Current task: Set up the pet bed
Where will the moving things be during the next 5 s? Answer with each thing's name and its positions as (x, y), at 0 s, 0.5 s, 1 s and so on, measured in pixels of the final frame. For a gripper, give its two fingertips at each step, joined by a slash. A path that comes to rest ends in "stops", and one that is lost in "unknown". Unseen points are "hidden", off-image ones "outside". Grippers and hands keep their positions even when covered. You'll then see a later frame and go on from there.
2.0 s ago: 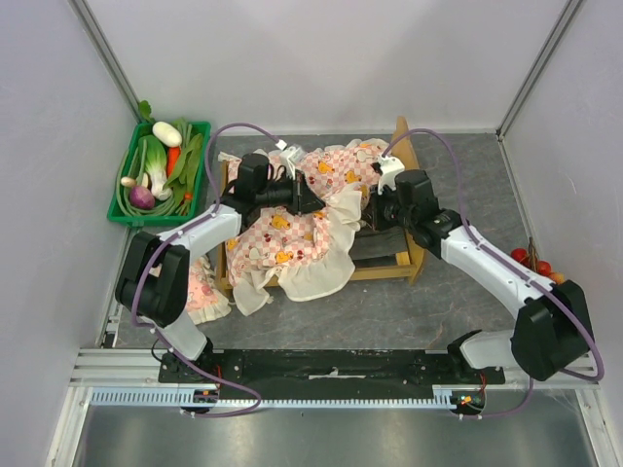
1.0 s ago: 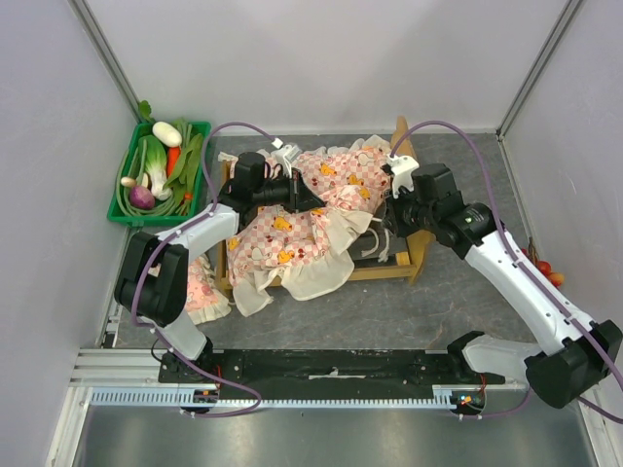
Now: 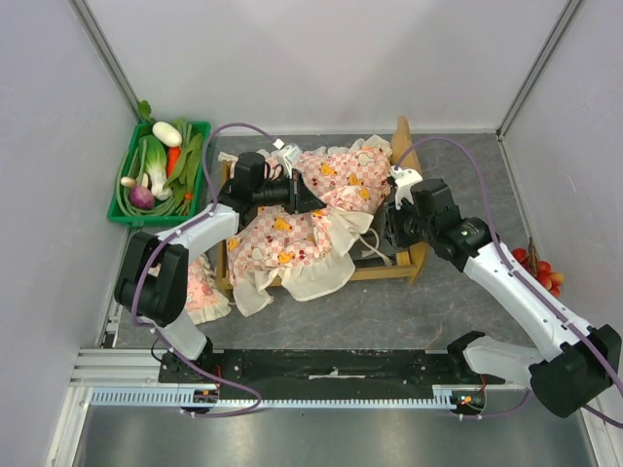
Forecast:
pink checkered ruffled mattress: (300, 219) (300, 219) (300, 219) (302, 219) (306, 218) (313, 219) (313, 220) (312, 219) (305, 218) stops
robot's left gripper: (324, 205)/(324, 205) (325, 205)/(325, 205) (325, 205)/(325, 205) (326, 208)/(326, 208) (329, 209)/(330, 210) (326, 207)/(329, 210) (366, 243)/(377, 259) (372, 245)/(373, 246) (345, 209)/(345, 209) (351, 218)/(351, 218) (349, 214)/(349, 214)
robot's right gripper: (383, 234)/(389, 232) (368, 237)/(378, 233) (376, 231)/(376, 231) (387, 222)/(387, 222) (390, 280)/(390, 280) (402, 288)/(402, 288) (417, 276)/(417, 276) (416, 277)/(416, 277) (405, 279)/(405, 279) (401, 253)/(401, 253) (397, 229)/(397, 229)

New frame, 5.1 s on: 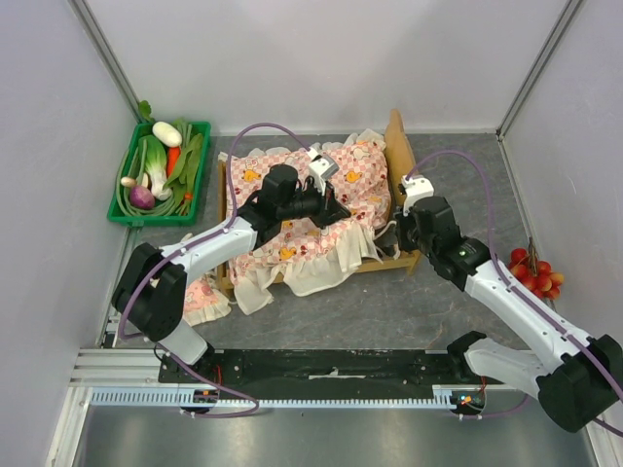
robot's left gripper: (350, 213)/(350, 213) (347, 208)/(347, 208) (345, 205)/(345, 205) (344, 203)/(344, 203) (341, 204)/(341, 204) (340, 204)/(340, 204) (338, 203)/(338, 203) (339, 204)/(339, 204) (339, 205)/(339, 205) (340, 206)/(340, 206) (343, 210)/(343, 210)
robot's right gripper: (396, 230)/(396, 230) (392, 226)/(392, 226) (386, 228)/(386, 228) (386, 238)/(387, 237) (382, 241)/(395, 237) (366, 254)/(372, 251) (364, 247)/(372, 243) (364, 244)/(372, 240) (355, 246)/(364, 241) (365, 236)/(365, 236) (377, 266)/(377, 266)

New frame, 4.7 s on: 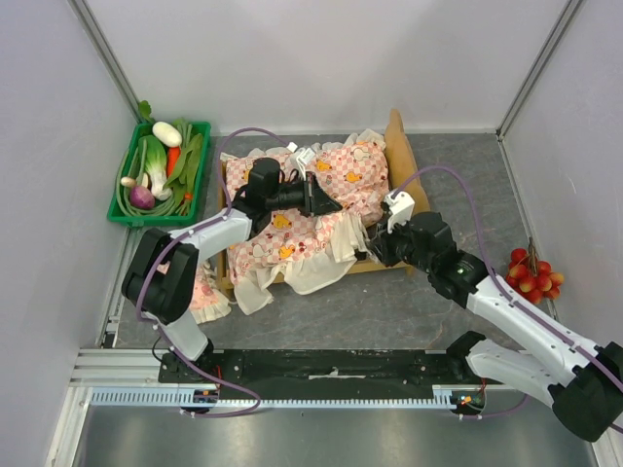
pink checkered ruffled mattress: (300, 213) (302, 213) (308, 215) (311, 217) (312, 209) (314, 192) (317, 195) (314, 190) (309, 182) (310, 184) (319, 196)
wooden pet bed frame: (319, 207) (319, 207) (319, 207) (319, 207) (321, 199) (322, 182) (326, 186) (320, 182) (314, 175) (316, 177) (327, 190)
robot's left gripper: (341, 207)/(341, 207) (344, 212)/(344, 212) (353, 223)/(356, 225) (346, 213)/(354, 218) (346, 266)/(354, 273) (343, 261)/(352, 267) (341, 249)/(350, 254) (349, 273)/(357, 280) (347, 266)/(356, 271) (347, 261)/(357, 265) (342, 261)/(353, 266)
robot's right gripper: (368, 244)/(368, 244) (376, 278)/(376, 278) (388, 255)/(406, 247) (409, 229)/(439, 226) (422, 210)/(422, 210) (418, 189)/(418, 189) (423, 186)/(423, 186) (418, 177)/(418, 177) (411, 168)/(411, 168) (411, 174)/(411, 174) (427, 201)/(427, 201)

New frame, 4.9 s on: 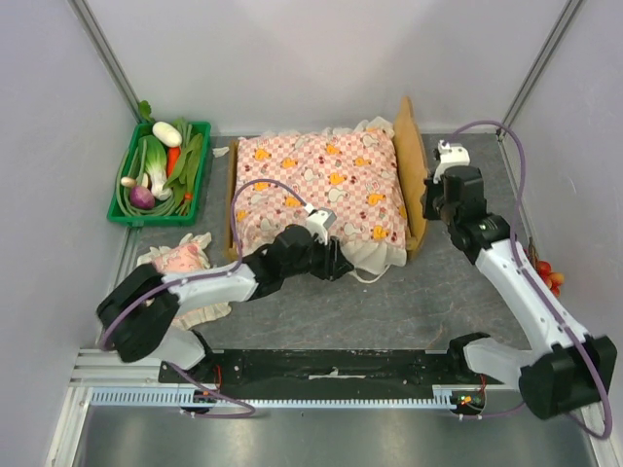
robot's left gripper: (343, 262)/(353, 266) (339, 259)/(349, 265) (343, 262)/(354, 267) (342, 268)/(353, 274) (338, 281)/(349, 286) (337, 278)/(347, 283) (336, 276)/(347, 281) (337, 274)/(349, 279) (360, 282)/(372, 281) (374, 291)/(385, 288) (382, 291)/(391, 286)
robot's right gripper: (423, 197)/(423, 197) (436, 202)/(436, 202) (423, 193)/(423, 193) (410, 186)/(432, 186) (413, 230)/(423, 229) (382, 273)/(388, 272) (376, 272)/(384, 271) (383, 272)/(383, 272) (386, 281)/(386, 281) (385, 294)/(385, 294) (389, 294)/(389, 294)

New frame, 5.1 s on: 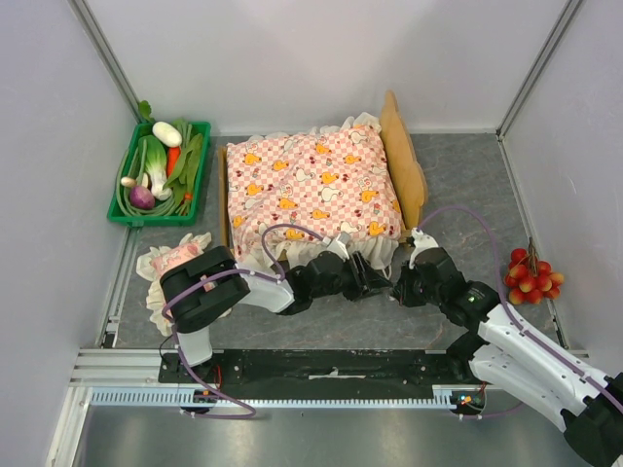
robot's left gripper: (383, 289)/(392, 283) (382, 280)/(390, 275) (388, 287)/(395, 283) (393, 286)/(393, 286) (387, 289)/(387, 289) (380, 288)/(380, 288) (381, 287)/(381, 287) stops
robot's right gripper: (390, 294)/(390, 294) (387, 293)/(387, 293) (387, 293)/(387, 293) (388, 292)/(388, 292) (396, 275)/(410, 275) (391, 278)/(401, 278) (382, 272)/(392, 273) (385, 269)/(392, 270) (395, 272)/(395, 272) (387, 230)/(387, 230) (378, 232)/(378, 232)

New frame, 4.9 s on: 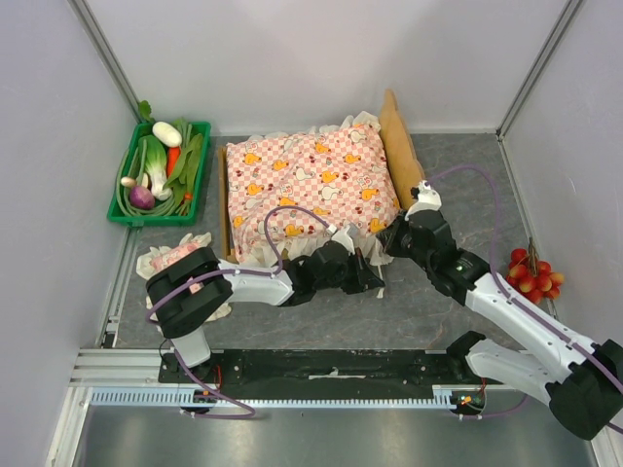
robot's left gripper: (384, 284)/(384, 284) (387, 283)/(387, 283) (389, 281)/(389, 281) (385, 282)/(385, 282) (385, 282)/(385, 282) (385, 282)/(385, 282) (388, 274)/(388, 274) (387, 256)/(387, 256) (385, 245)/(385, 245) (382, 243)/(382, 243) (388, 249)/(388, 249)
robot's right gripper: (378, 234)/(378, 234) (376, 234)/(376, 234) (372, 254)/(372, 254) (373, 267)/(379, 268) (392, 259)/(403, 262) (383, 249)/(392, 253) (390, 246)/(390, 246) (392, 258)/(392, 258) (390, 257)/(390, 257) (387, 256)/(387, 256) (387, 252)/(387, 252)

